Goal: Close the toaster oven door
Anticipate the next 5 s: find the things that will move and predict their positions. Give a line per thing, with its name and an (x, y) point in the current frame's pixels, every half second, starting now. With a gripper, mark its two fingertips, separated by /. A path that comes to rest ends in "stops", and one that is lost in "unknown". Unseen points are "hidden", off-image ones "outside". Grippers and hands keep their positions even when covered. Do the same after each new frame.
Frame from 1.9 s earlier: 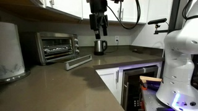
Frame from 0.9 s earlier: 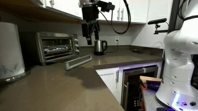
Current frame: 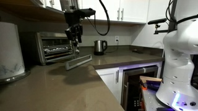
gripper: (80, 43)/(76, 46) (74, 44)/(69, 48) (69, 48)/(67, 49) (65, 52)/(64, 52) (63, 55)/(63, 55) (60, 57)/(60, 58) (59, 62)/(59, 62) (60, 65)/(59, 65) (62, 65)/(62, 66) (63, 65)/(63, 65) (63, 62)/(63, 62)

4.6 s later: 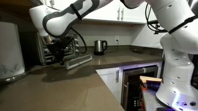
toaster oven glass door: (71, 60) (70, 58) (70, 57) (70, 56) (70, 55) (69, 53) (68, 52) (67, 50) (66, 49) (66, 48) (65, 47)
gripper: (63, 64)/(63, 65) (63, 61)/(63, 61) (63, 60)/(63, 60) (63, 59)/(63, 59) (63, 56)/(63, 56) (62, 53)/(62, 53) (60, 50)/(60, 50) (58, 46)/(58, 46) (57, 44)/(57, 44) (55, 41)/(55, 41) (54, 40)/(54, 40)

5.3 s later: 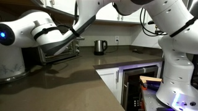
toaster oven glass door: (64, 47) (64, 47) (64, 47) (63, 46) (62, 46) (61, 46) stops
gripper: (53, 39)/(53, 40) (55, 39)/(55, 39) (55, 38)/(55, 39) (54, 38)/(54, 38) (47, 33)/(47, 33) (48, 37)/(48, 37) (55, 39)/(55, 39) (59, 41)/(59, 41) (66, 42)/(66, 42) (73, 43)/(73, 43) (80, 45)/(80, 45)

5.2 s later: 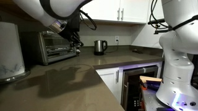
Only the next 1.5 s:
gripper: (82, 45)/(82, 45) (87, 46)/(87, 46) (91, 45)/(91, 45) (91, 39)/(90, 39)

